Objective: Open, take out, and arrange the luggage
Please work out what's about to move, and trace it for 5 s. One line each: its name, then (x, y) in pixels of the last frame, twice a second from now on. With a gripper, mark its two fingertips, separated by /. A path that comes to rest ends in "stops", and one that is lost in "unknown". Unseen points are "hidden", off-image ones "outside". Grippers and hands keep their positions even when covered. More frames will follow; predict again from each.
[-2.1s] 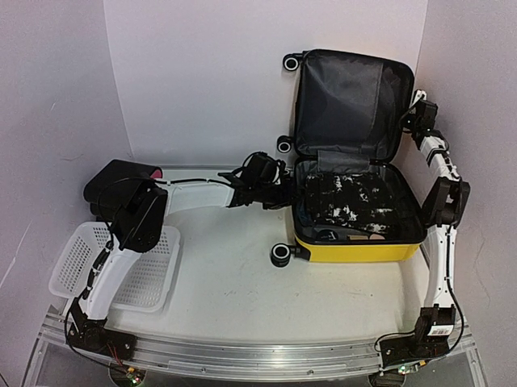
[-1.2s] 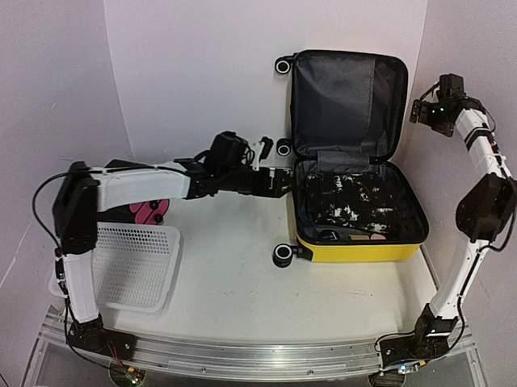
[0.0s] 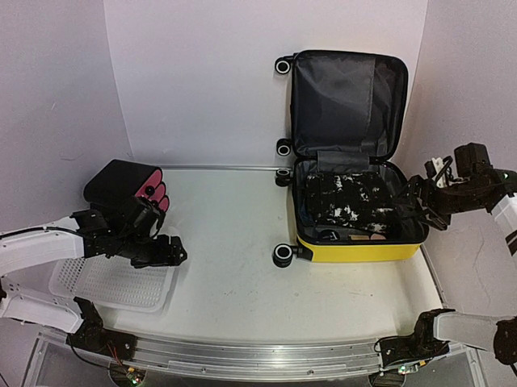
white plastic basket: (118, 266) (145, 264) (177, 257) (191, 250) (205, 243) stops
robot's left gripper: (158, 259)/(185, 256) (198, 259)/(225, 253) (228, 228)/(254, 223) (241, 205)/(261, 198) (250, 206)/(269, 198) (267, 203)/(284, 194) (246, 172)/(263, 165) (229, 187)/(249, 183) (228, 183)/(248, 180) stops
robot's right gripper: (394, 200)/(416, 217) (375, 216)/(397, 237) (378, 211)/(402, 232) (379, 215)/(405, 234) (365, 211)/(392, 227) (348, 207)/(376, 216) (326, 211)/(341, 206) (315, 218)/(326, 209) (311, 218)/(325, 206) (315, 214)/(323, 207) (318, 213)/(319, 212)

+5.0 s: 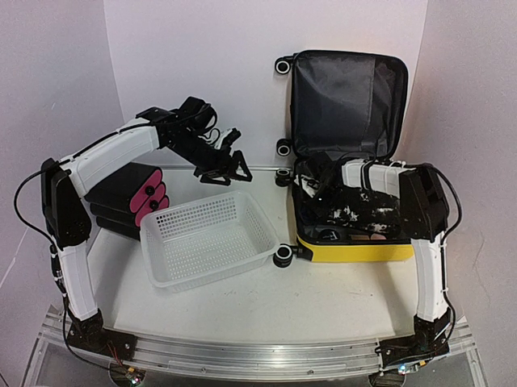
black-and-white patterned garment: (352, 202) (358, 202) (356, 211) (355, 212) (355, 212) (355, 212) (355, 212) (358, 211) (361, 209) (350, 211) (344, 211)
robot's left gripper: (231, 183)/(251, 180) (231, 182)/(251, 179) (233, 181)/(253, 177) (235, 180)/(254, 177) (234, 179)/(252, 175) (233, 179)/(252, 175) (233, 179)/(251, 175) (232, 181)/(250, 177) (225, 175)/(246, 159) (260, 203)/(278, 172) (295, 219)/(311, 189)
robot's right gripper: (318, 213)/(319, 212) (323, 203)/(325, 202) (332, 225)/(334, 224) (325, 233)/(346, 220) (320, 232)/(339, 217) (318, 234)/(339, 218) (325, 230)/(334, 222) (329, 225)/(333, 222) (335, 214)/(338, 212) (330, 213)/(333, 211) (325, 218)/(328, 216)

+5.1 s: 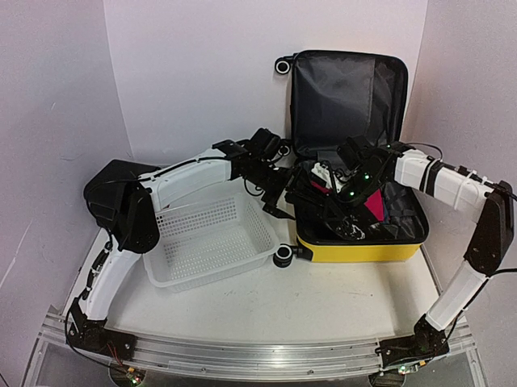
black-and-white patterned garment: (343, 210) (341, 211) (339, 210) (322, 208) (305, 207) (279, 201) (255, 213) (234, 228) (225, 230) (219, 234) (214, 238)
robot's left gripper: (294, 219)/(310, 189) (289, 205)/(303, 172) (303, 224)/(317, 195) (309, 211)/(312, 205) (291, 202)/(294, 199) (252, 183)/(256, 179) (212, 201)/(215, 197) (196, 215)/(199, 213) (188, 222)/(192, 220) (185, 229)/(189, 227) (183, 232)/(187, 230)
robot's right gripper: (324, 219)/(328, 217) (323, 220)/(326, 218) (322, 218)/(325, 216) (319, 217)/(322, 215) (337, 183)/(363, 178) (348, 191)/(375, 187) stops

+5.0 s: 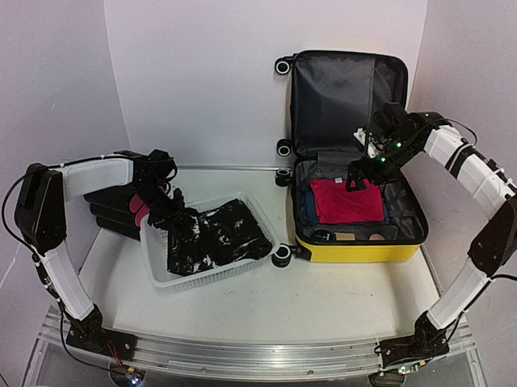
black-and-white patterned garment: (214, 238) (209, 240) (205, 242) (200, 244) (199, 244) (206, 244) (214, 244) stops
robot's left gripper: (183, 232)/(187, 231) (180, 234)/(184, 233) (172, 239)/(182, 236) (152, 216)/(171, 214) (162, 225)/(176, 225) (169, 238)/(191, 238) (183, 224)/(208, 225) (197, 187)/(220, 183) (197, 201)/(218, 198) (187, 210)/(208, 207) (187, 210)/(208, 207)
robot's right gripper: (347, 189)/(374, 183) (347, 190)/(373, 184) (347, 190)/(373, 183) (347, 190)/(373, 183) (347, 190)/(373, 184) (348, 189)/(375, 184) (356, 192)/(385, 187) (336, 200)/(357, 200) (320, 190)/(339, 191) (312, 191)/(331, 189) (310, 189)/(327, 184)

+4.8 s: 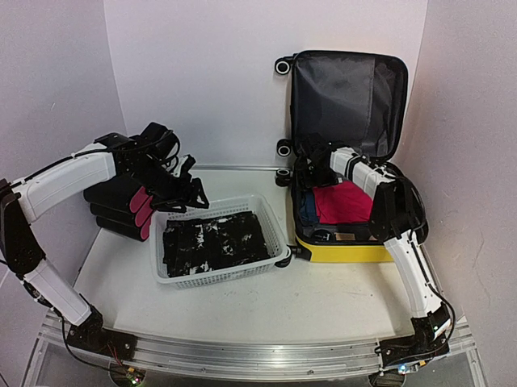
red T-shirt: (347, 201) (348, 201) (349, 201) (350, 200) (352, 198) (352, 192) (330, 181) (302, 195) (276, 214) (252, 233) (233, 241)
robot's left gripper: (187, 210)/(208, 207) (187, 210)/(208, 207) (187, 210)/(208, 207) (188, 210)/(209, 207) (193, 206)/(214, 202) (198, 201)/(219, 197) (202, 196)/(223, 192) (193, 201)/(214, 195) (155, 210)/(175, 196) (143, 216)/(162, 201) (135, 220)/(154, 206)
robot's right gripper: (308, 188)/(328, 184) (314, 189)/(329, 184) (322, 188)/(327, 186) (324, 187)/(325, 187) (330, 179)/(331, 179) (337, 165)/(338, 166) (333, 153)/(334, 154) (290, 168)/(290, 169) (246, 195)/(247, 196) (214, 224)/(215, 225) (199, 219)/(200, 221)

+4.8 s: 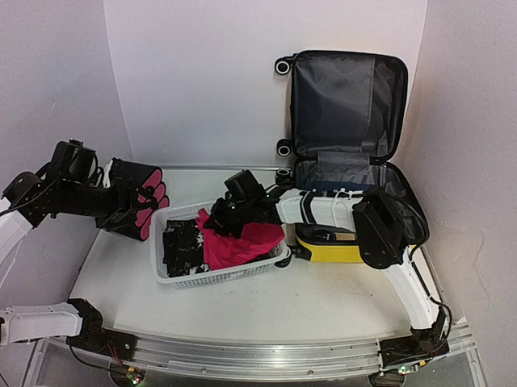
red T-shirt: (238, 239) (225, 242) (218, 242) (216, 239) stops
robot's left gripper: (136, 216)/(155, 202) (134, 222)/(154, 208) (135, 227)/(156, 213) (149, 230)/(169, 219) (185, 228)/(195, 224) (182, 239)/(194, 238) (182, 187)/(201, 183) (188, 187)/(208, 181) stops
robot's right gripper: (205, 228)/(206, 229) (190, 220)/(191, 222) (182, 224)/(187, 229) (203, 206)/(224, 219) (228, 230)/(234, 232) (246, 261)/(252, 259) (281, 197)/(300, 196) (318, 208)/(329, 210) (303, 211)/(317, 213) (301, 214)/(316, 215) (300, 221)/(316, 219)

